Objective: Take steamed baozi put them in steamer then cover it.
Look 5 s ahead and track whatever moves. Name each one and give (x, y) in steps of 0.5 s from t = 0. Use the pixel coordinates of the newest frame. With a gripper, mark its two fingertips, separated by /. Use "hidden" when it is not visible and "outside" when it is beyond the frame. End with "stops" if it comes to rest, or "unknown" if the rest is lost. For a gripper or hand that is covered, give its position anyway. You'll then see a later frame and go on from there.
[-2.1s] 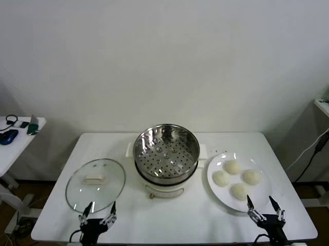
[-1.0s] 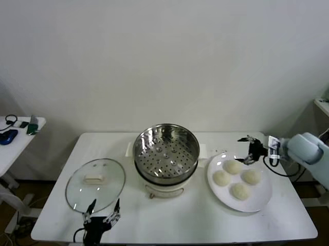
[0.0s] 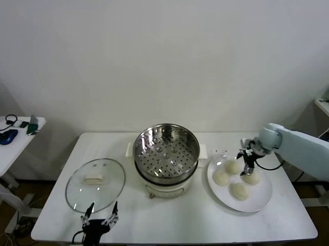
white baozi: (233, 167) (232, 166) (229, 157) (217, 144) (194, 143) (172, 143) (168, 143) stops
robot's right gripper: (237, 158)/(240, 174) (233, 161)/(236, 174) (231, 153)/(234, 165) (199, 116)/(208, 126) (169, 133)/(182, 137) (163, 142)/(176, 145) (163, 135)/(181, 140) (214, 125)/(226, 142) (233, 159)/(238, 178) (226, 169)/(230, 187) (224, 171)/(227, 186)

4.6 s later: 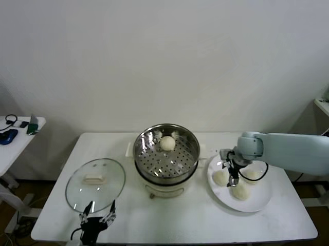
white baozi: (221, 178) (222, 173) (222, 168) (216, 136) (176, 132) (161, 138) (156, 145) (150, 152) stops
robot's right gripper: (225, 169)/(229, 187) (223, 170)/(226, 185) (225, 161)/(228, 175) (214, 122)/(216, 137) (169, 127)/(172, 143) (154, 142)/(158, 156) (150, 143)/(154, 160) (173, 132)/(178, 149) (233, 151)/(241, 170) (244, 174)/(251, 193) (242, 180)/(248, 199)

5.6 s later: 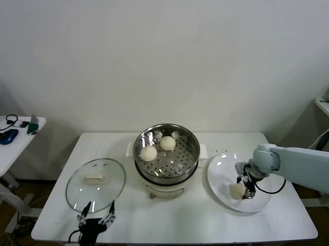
white baozi: (239, 191) (232, 161) (212, 135) (177, 148) (167, 166) (165, 171) stops
robot's right gripper: (240, 183)/(245, 199) (236, 164)/(244, 178) (198, 123)/(211, 135) (163, 150)/(180, 156) (160, 167)/(177, 170) (158, 169)/(178, 172) (179, 144)/(199, 151) (244, 139)/(258, 157) (256, 159)/(264, 177) (255, 167)/(261, 184) (255, 170)/(259, 185)

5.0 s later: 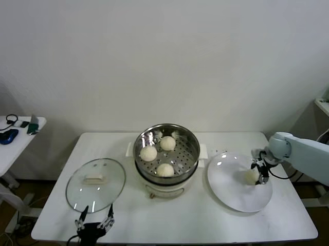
white baozi: (252, 177) (249, 168) (220, 129) (198, 139) (185, 147) (184, 151) (182, 155) stops
robot's left gripper: (90, 204)/(113, 202) (90, 202)/(113, 200) (92, 198)/(115, 197) (89, 198)/(112, 196) (88, 198)/(112, 196) (88, 197)/(111, 195) (88, 196)/(112, 194) (90, 192)/(113, 191) (92, 186)/(115, 186) (85, 176)/(109, 178) (72, 166)/(96, 172)
robot's right gripper: (255, 170)/(259, 185) (249, 159)/(253, 174) (216, 121)/(221, 136) (188, 130)/(193, 146) (186, 144)/(191, 159) (185, 146)/(190, 163) (184, 138)/(189, 156) (186, 111)/(181, 130) (214, 105)/(200, 118) (251, 139)/(233, 143) (262, 186)/(242, 186)

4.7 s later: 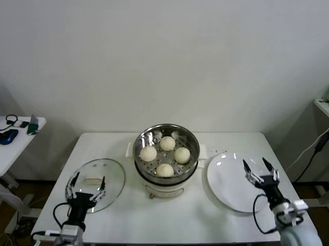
glass lid with white handle: (96, 186) (96, 186) (96, 186) (96, 186) (96, 186) (96, 186) (92, 183) (83, 169) (97, 153) (130, 147) (156, 147)
robot's left gripper: (81, 171)/(105, 175) (74, 165)/(95, 174) (83, 172)/(93, 183) (88, 169)/(95, 180) (89, 166)/(94, 177) (90, 166)/(92, 173) (90, 169)/(91, 170) (76, 154)/(77, 155) (83, 132)/(84, 133) (121, 128)/(122, 129) (149, 126)/(150, 128)
robot's right gripper: (261, 161)/(241, 163) (260, 195)/(239, 195) (253, 207)/(232, 207) (253, 210)/(231, 210) (252, 207)/(231, 208) (250, 205)/(228, 206) (249, 204)/(228, 205) (249, 203)/(228, 205) (249, 202)/(227, 205) stops

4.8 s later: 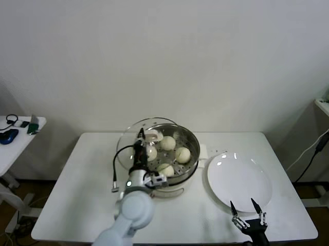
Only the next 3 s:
glass lid with white handle: (151, 147) (163, 148) (165, 150) stops
robot's left gripper: (141, 127)/(142, 129) (156, 128)/(156, 129) (162, 130)/(162, 131) (162, 132)/(162, 133) (163, 133)/(164, 138) (156, 127)/(162, 141) (130, 130)/(149, 143)

